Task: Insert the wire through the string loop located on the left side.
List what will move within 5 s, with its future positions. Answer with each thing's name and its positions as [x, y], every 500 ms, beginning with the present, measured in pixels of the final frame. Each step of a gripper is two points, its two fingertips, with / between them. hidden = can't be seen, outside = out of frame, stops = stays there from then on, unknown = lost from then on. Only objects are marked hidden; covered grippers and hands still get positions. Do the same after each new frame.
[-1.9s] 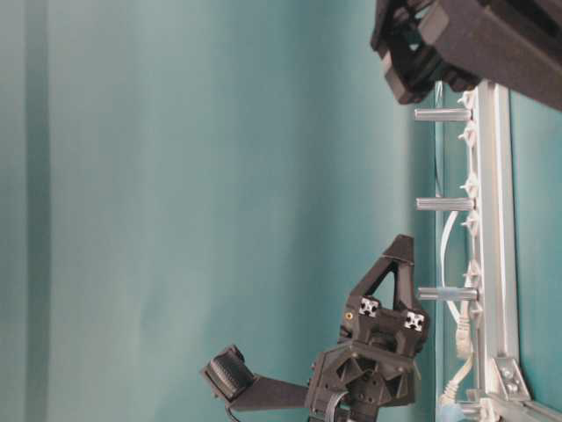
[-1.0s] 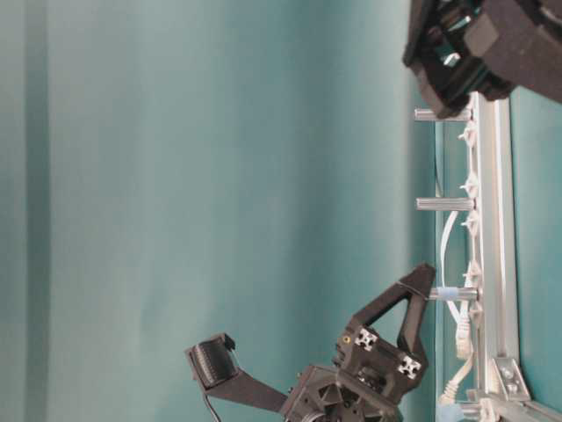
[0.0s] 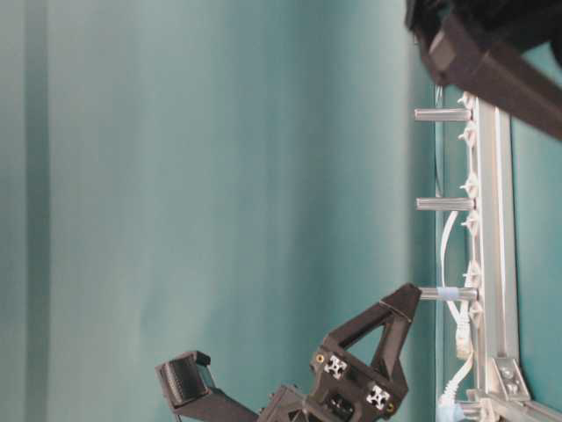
left gripper: [415, 285]/[414, 287] [420, 298]/[419, 299] [422, 321]/[420, 321] [421, 346]/[418, 346] [421, 346]/[418, 346] [424, 349]/[421, 349] [425, 349]/[421, 349] [416, 350]/[414, 349] [422, 356]/[414, 353] [431, 364]/[416, 359] [440, 372]/[419, 364]

